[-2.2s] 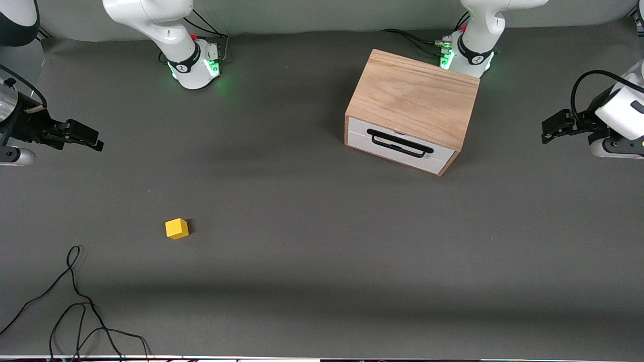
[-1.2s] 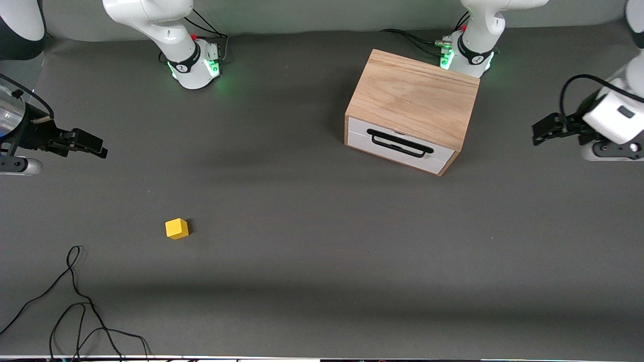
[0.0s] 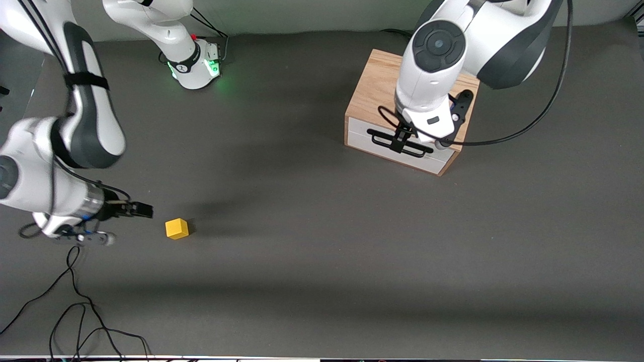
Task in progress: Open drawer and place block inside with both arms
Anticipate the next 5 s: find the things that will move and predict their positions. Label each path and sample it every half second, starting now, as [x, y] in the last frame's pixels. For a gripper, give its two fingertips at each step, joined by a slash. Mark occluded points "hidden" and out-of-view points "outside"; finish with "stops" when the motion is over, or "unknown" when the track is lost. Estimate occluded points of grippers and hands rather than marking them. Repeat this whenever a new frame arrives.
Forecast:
yellow block: [177, 228] [177, 228] [177, 228] [177, 228] [177, 228] [178, 228] [180, 228] [179, 231] [172, 237] [163, 238] [170, 230]
wooden drawer with white front: [409, 116] [409, 116] [409, 116] [409, 116] [409, 116] [408, 117] [405, 126] [401, 136] [398, 144] [394, 155] [392, 159]
robot's left gripper: [398, 145]/[413, 113] [390, 155]/[400, 123] [386, 164]/[396, 136] [389, 169]/[398, 142] [389, 174]/[398, 148] [388, 177]/[397, 151] [384, 188]/[393, 161] [381, 199]/[390, 172] [375, 206]/[385, 179] [371, 219]/[381, 192] [367, 227]/[377, 200]
robot's right gripper: [120, 214]/[151, 215] [146, 235]/[174, 234] [153, 236]/[181, 235] [155, 234]/[182, 231] [166, 228]/[192, 225] [167, 227]/[193, 223] [173, 228]/[189, 225] [172, 229]/[187, 227] [165, 236]/[181, 234] [148, 240]/[166, 238] [140, 234]/[158, 233]

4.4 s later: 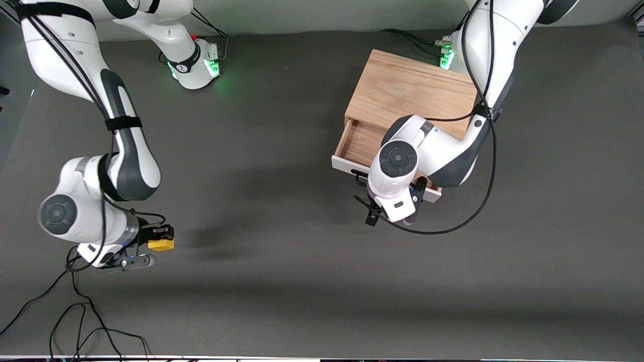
yellow block: [161, 240] [168, 232] [175, 224] [209, 208] [291, 179] [353, 161] [370, 159] [375, 159] stops
robot's left gripper: [372, 217]/[381, 190] [369, 223]/[379, 196] [365, 236]/[374, 209] [395, 257]/[403, 227] [476, 237]/[490, 205] [545, 197]/[574, 175] [563, 168]/[601, 161] [552, 156]/[593, 158] [549, 154]/[592, 156] [539, 153]/[582, 157] [545, 154]/[588, 158]
robot's right gripper: [152, 240]/[170, 237] [143, 237]/[161, 235] [150, 223]/[169, 224] [193, 207]/[212, 211] [292, 169]/[310, 177] [359, 156]/[376, 161] [369, 155]/[385, 159] [367, 157]/[383, 162] [364, 153]/[390, 161] [353, 158]/[382, 169] [253, 191]/[283, 204]

